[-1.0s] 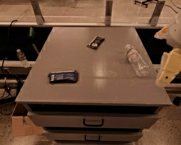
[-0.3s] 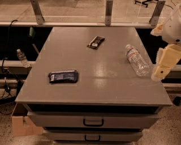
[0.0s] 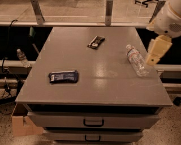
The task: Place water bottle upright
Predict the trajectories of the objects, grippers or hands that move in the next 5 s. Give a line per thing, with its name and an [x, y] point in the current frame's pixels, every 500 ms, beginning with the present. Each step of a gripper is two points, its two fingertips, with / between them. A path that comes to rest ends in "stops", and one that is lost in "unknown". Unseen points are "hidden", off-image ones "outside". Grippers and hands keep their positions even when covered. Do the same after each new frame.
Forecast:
clear plastic water bottle: [138, 61] [138, 61] [138, 61] [138, 61] [138, 61] [139, 61] [141, 59] [140, 57] [135, 49] [130, 39] [122, 29]
robot gripper: [148, 67]/[147, 28] [133, 56]/[139, 26] [125, 54]/[136, 32] [124, 56]/[138, 38] [123, 59]/[139, 44] [123, 61]/[139, 49] [126, 59]/[135, 52] [125, 56]/[132, 49] [120, 48]/[127, 40] [115, 38]/[121, 29] [109, 29]/[113, 18]

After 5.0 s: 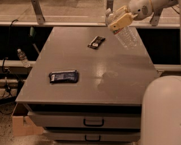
clear plastic water bottle: [122, 29] [125, 28] [128, 27] [129, 26] [125, 24] [128, 27] [132, 32] [133, 39] [132, 45] [130, 49] [128, 52]
robot gripper: [109, 29]/[113, 18] [113, 27]/[117, 16] [118, 25]/[121, 14] [120, 22]/[123, 11] [117, 20]/[120, 9] [121, 24]/[122, 12] [126, 31]/[126, 18] [127, 37]/[126, 25] [127, 43]/[125, 31] [125, 49]/[122, 36] [127, 55]/[120, 40]

